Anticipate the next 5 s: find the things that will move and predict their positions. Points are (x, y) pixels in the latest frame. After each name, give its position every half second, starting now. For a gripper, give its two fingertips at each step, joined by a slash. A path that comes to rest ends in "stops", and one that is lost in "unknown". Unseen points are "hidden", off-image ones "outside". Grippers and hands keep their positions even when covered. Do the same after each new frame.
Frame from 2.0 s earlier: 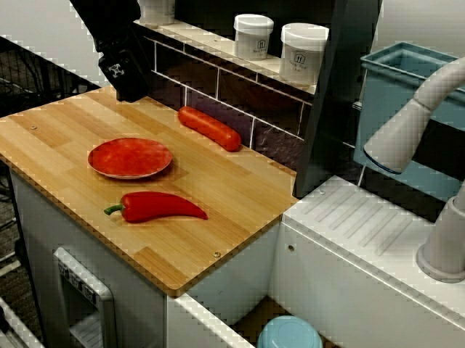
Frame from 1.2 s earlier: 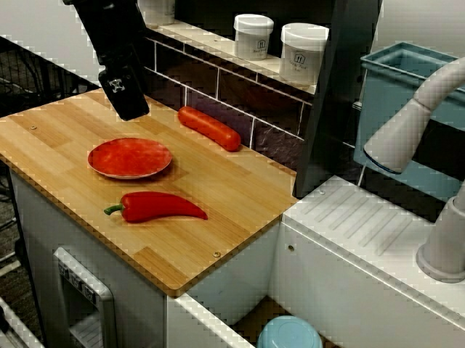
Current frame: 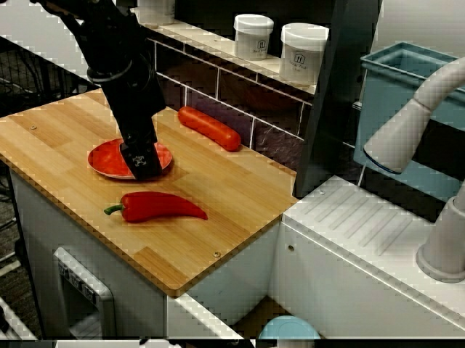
red chili pepper: (155, 207) (155, 206) (155, 205) (154, 204) (154, 204) (151, 202) (143, 202) (130, 196) (123, 200) stops
black robot gripper: (150, 177)/(153, 141) (142, 196)/(147, 159) (149, 207)/(154, 169) (155, 210)/(159, 179) (156, 211)/(160, 188) (151, 209)/(155, 188) (142, 207)/(147, 187) (131, 181)/(135, 160) (126, 156)/(129, 135) (134, 172)/(138, 144) (139, 197)/(143, 159)

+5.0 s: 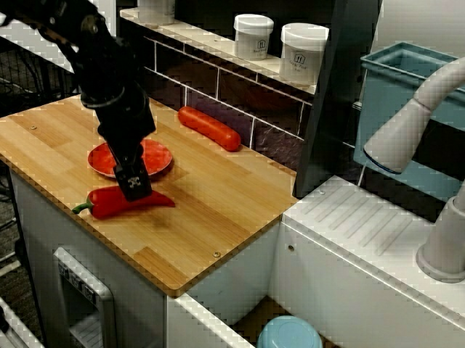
red chili pepper: (123, 200) (122, 199) (117, 192) (111, 154) (105, 94) (86, 71) (73, 69) (78, 80) (105, 99) (130, 121) (128, 144)
black robot gripper: (139, 197)/(143, 159) (129, 214)/(133, 177) (119, 206)/(124, 180) (111, 166)/(116, 144) (105, 104)/(108, 84) (85, 81)/(88, 62) (70, 79)/(74, 61) (76, 91)/(80, 72) (102, 111)/(106, 92) (128, 133)/(132, 114) (126, 157)/(131, 138)

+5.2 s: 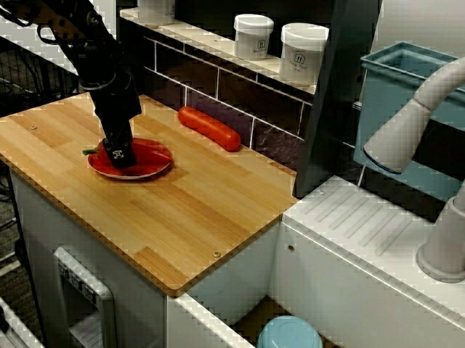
red chili pepper: (128, 153) (128, 154) (128, 154) (127, 155) (121, 146) (114, 123) (114, 103) (121, 106) (123, 122) (126, 138) (126, 151)
black robot gripper: (126, 167)/(130, 147) (124, 162)/(129, 144) (125, 166)/(131, 148) (126, 171)/(132, 152) (121, 160)/(126, 142) (112, 136)/(121, 119) (108, 117)/(124, 103) (112, 121)/(136, 109) (114, 136)/(139, 123) (117, 150)/(141, 136) (116, 162)/(142, 145)

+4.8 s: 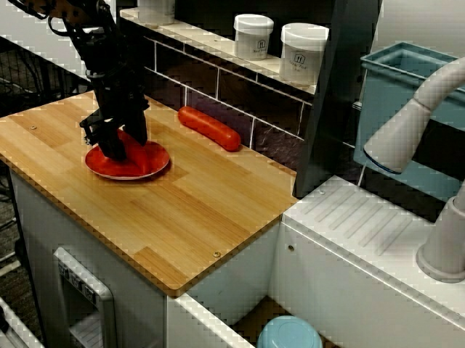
black robot gripper: (117, 159)/(140, 144) (109, 162)/(138, 144) (99, 148)/(123, 126) (91, 122)/(95, 96) (91, 122)/(60, 105) (114, 120)/(70, 111) (154, 133)/(108, 127) (161, 153)/(115, 148) (155, 157)/(110, 152) (151, 162)/(108, 157) (145, 163)/(111, 159)

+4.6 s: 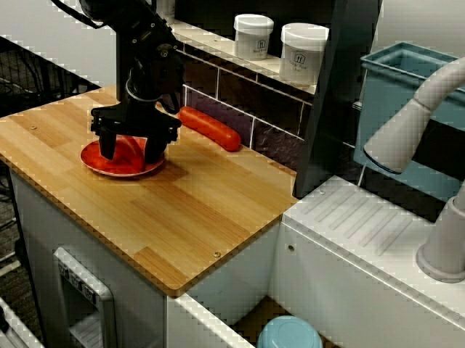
red chili pepper: (127, 147) (127, 144) (120, 137) (107, 122) (109, 102) (140, 87) (158, 83) (174, 99) (176, 134) (179, 168) (180, 190)
black robot gripper: (150, 163)/(108, 159) (144, 163)/(112, 159) (133, 158)/(108, 154) (120, 144)/(94, 139) (123, 125)/(97, 118) (143, 110)/(125, 100) (154, 108)/(141, 96) (160, 123)/(151, 108) (160, 155)/(156, 138) (161, 187)/(162, 169) (161, 209)/(166, 188)

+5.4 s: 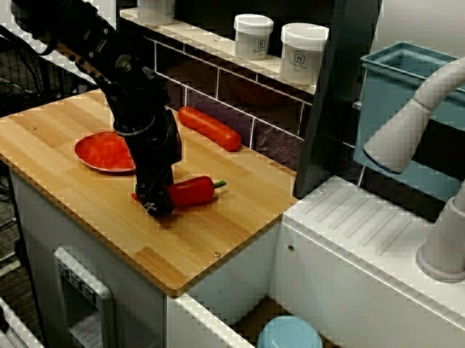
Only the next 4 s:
black robot gripper: (161, 214)/(169, 187) (146, 178)/(154, 148) (136, 138)/(143, 110) (146, 149)/(157, 124) (144, 163)/(158, 138) (142, 181)/(159, 157) (145, 184)/(162, 160) (148, 181)/(165, 158) (150, 180)/(167, 157)

